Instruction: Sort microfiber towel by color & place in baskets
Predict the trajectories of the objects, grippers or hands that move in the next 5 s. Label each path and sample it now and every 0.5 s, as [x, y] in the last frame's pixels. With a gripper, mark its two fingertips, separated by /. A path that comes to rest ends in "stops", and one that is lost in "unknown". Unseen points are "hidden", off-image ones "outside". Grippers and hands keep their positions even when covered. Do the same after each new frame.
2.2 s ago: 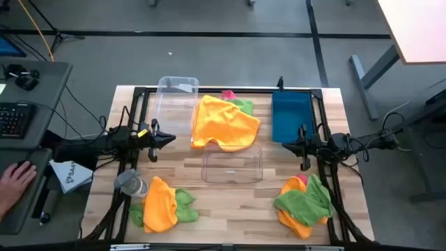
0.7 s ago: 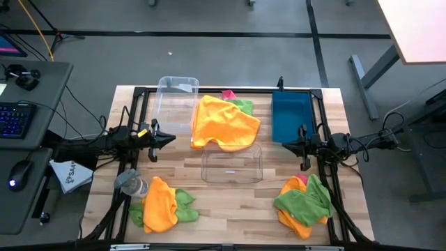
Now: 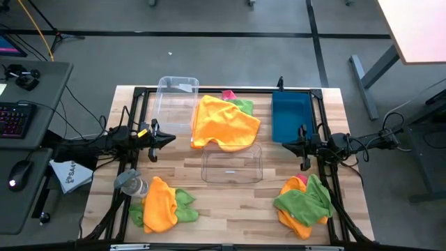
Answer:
orange microfiber towel: [223, 124] [223, 124] [223, 124] [223, 124] [223, 124] [223, 124] [223, 124] [222, 125] [213, 113] [202, 98] [189, 89]
robot's left gripper: [176, 138]/[176, 138] [176, 138]/[176, 138] [175, 136]/[175, 136] [155, 102]/[155, 102] [226, 117]/[227, 118] [230, 120]/[233, 128] [226, 117]/[228, 126] [228, 119]/[228, 120] [208, 63]/[208, 63] [164, 55]/[164, 55] [181, 70]/[181, 70]

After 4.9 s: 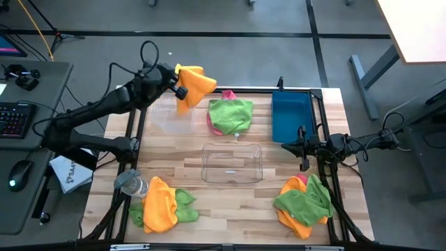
orange microfiber towel: [192, 86] [175, 97] [174, 102] [177, 105] [179, 109] stops
orange microfiber towel: [160, 206] [160, 206] [160, 206] [160, 206] [160, 206] [160, 206] [160, 206] [160, 206] [162, 203] [166, 157] [171, 86]
robot's left gripper: [178, 69]/[178, 69] [163, 77]/[163, 77] [179, 100]/[179, 100] [180, 105]/[184, 109] [195, 117]/[197, 126] [176, 171]/[175, 181] [162, 182]/[160, 191] [161, 179]/[159, 188] [163, 182]/[163, 182] [185, 129]/[185, 129] [174, 68]/[174, 68]

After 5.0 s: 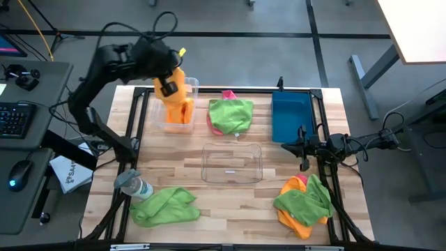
orange microfiber towel: [171, 86] [184, 98] [178, 102] [178, 108] stops
robot's left gripper: [174, 68]/[174, 68] [178, 87]/[178, 87] [165, 93]/[165, 93] [182, 103]/[182, 103] [181, 114]/[181, 114] [180, 107]/[181, 111] [181, 85]/[184, 93] [206, 84]/[207, 92] [218, 87]/[217, 96] [211, 103]/[209, 112] [199, 110]/[197, 117]
robot's right gripper: [281, 146]/[281, 146] [281, 146]/[281, 146] [281, 146]/[281, 146] [281, 146]/[281, 146] [281, 146]/[281, 146] [281, 146]/[281, 146] [281, 146]/[281, 146] [281, 145]/[281, 145] [304, 114]/[304, 114] [283, 124]/[283, 124] [294, 170]/[299, 164]

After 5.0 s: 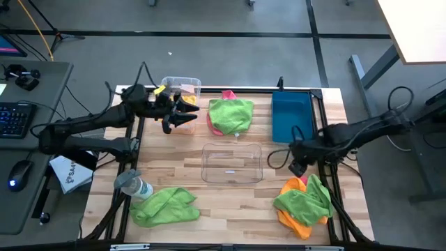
orange microfiber towel: [299, 208] [299, 208] [298, 208] [289, 194] [277, 161] [278, 130] [235, 120] [201, 110] [209, 116] [211, 114] [200, 106]
green microfiber towel: [307, 202] [307, 202] [306, 202] [303, 192] [299, 176] [300, 179] stops
pink microfiber towel: [301, 193] [301, 193] hidden hidden [271, 173] stops
robot's left gripper: [199, 110]/[197, 117] [192, 105]/[190, 112] [193, 105]/[191, 112] [192, 104]/[190, 111] [190, 100]/[187, 108] [179, 83]/[176, 92] [180, 77]/[183, 87] [183, 82]/[184, 94] [204, 91]/[200, 103] [219, 103]/[211, 114] [208, 94]/[208, 94]
robot's right gripper: [294, 170]/[299, 164] [292, 182]/[300, 177] [296, 186]/[301, 182] [294, 168]/[294, 168] [299, 142]/[299, 142] [296, 105]/[296, 105] [239, 97]/[239, 97] [209, 87]/[209, 87] [208, 89]/[208, 89] [208, 87]/[208, 87] [229, 84]/[231, 75]

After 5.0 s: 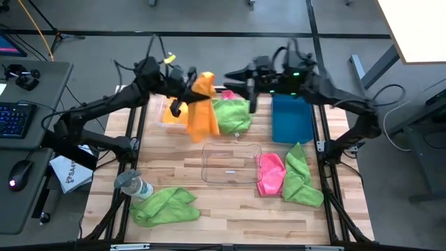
orange microfiber towel: [202, 109] [169, 56] [181, 86] [181, 96] [180, 104] [178, 108] stops
robot's left gripper: [210, 96]/[209, 96] [171, 41]/[171, 41] [178, 62]/[178, 62] [179, 71]/[179, 71] [181, 99]/[181, 99] [177, 106]/[177, 106] [177, 118]/[177, 118] [174, 104]/[175, 112] [188, 91]/[194, 98] [203, 95]/[208, 102] [179, 73]/[183, 83]
robot's right gripper: [226, 84]/[227, 76] [273, 101]/[280, 89] [277, 119]/[285, 111] [274, 117]/[282, 110] [274, 115]/[282, 108] [274, 116]/[281, 108] [273, 119]/[280, 112] [273, 123]/[278, 116] [263, 131]/[269, 122] [233, 123]/[242, 118] [230, 125]/[233, 123]

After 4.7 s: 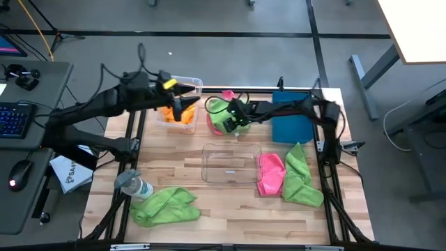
green microfiber towel: [230, 116] [217, 115] [219, 114] [222, 114] [226, 113] [235, 111] [270, 106] [289, 111] [288, 118] stops
pink microfiber towel: [223, 114] [216, 121] [220, 122] [223, 123] [226, 123] stops
robot's left gripper: [195, 89]/[200, 97] [163, 64]/[168, 74] [161, 63]/[166, 74] [163, 66]/[168, 76] [170, 69]/[175, 78] [171, 68]/[176, 78] [183, 74]/[188, 85] [186, 64]/[190, 77] [186, 64]/[189, 77] [186, 64]/[190, 77] [201, 70]/[204, 81]
robot's right gripper: [229, 124]/[238, 119] [226, 114]/[228, 113] [233, 110]/[233, 110] [234, 105]/[235, 104] [231, 115]/[234, 111] [237, 110]/[237, 110] [289, 93]/[289, 93] [304, 100]/[304, 100] [287, 117]/[287, 117] [288, 122]/[290, 122] [289, 124]/[300, 119]

